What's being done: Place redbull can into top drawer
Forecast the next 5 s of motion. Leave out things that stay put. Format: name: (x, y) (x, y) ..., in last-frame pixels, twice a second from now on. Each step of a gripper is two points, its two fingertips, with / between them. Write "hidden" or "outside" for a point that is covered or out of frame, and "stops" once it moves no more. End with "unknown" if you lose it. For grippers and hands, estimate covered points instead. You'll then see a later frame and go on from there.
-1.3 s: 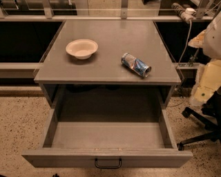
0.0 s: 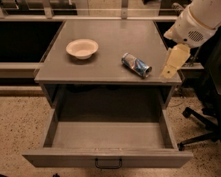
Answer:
blue and silver Red Bull can: (136, 65) (136, 65) (136, 65) (136, 65) (136, 65) (136, 65) (136, 65) (136, 66) (135, 67) (134, 69) (129, 70)
robot gripper: (164, 80)/(166, 64) (163, 80)/(166, 65) (155, 76)/(158, 64) (144, 71)/(147, 61) (134, 70)/(139, 60) (126, 71)/(132, 60) (125, 70)/(129, 59) (126, 68)/(131, 60) (127, 68)/(131, 61) (125, 69)/(129, 62) (120, 68)/(124, 62)

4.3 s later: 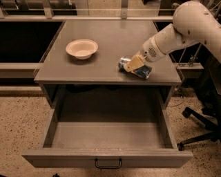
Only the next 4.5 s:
blue and silver Red Bull can: (135, 68) (131, 70) (139, 80) (149, 101) (152, 108) (149, 118) (147, 123) (145, 126) (143, 128) (141, 129)
robot gripper: (126, 69)/(130, 62) (121, 69)/(126, 62) (129, 76)/(133, 69) (139, 96)/(141, 91) (142, 103)/(144, 98) (140, 112)/(142, 109) (139, 117)/(141, 115) (137, 120)/(139, 117) (135, 121)/(137, 118) (132, 119)/(134, 118)

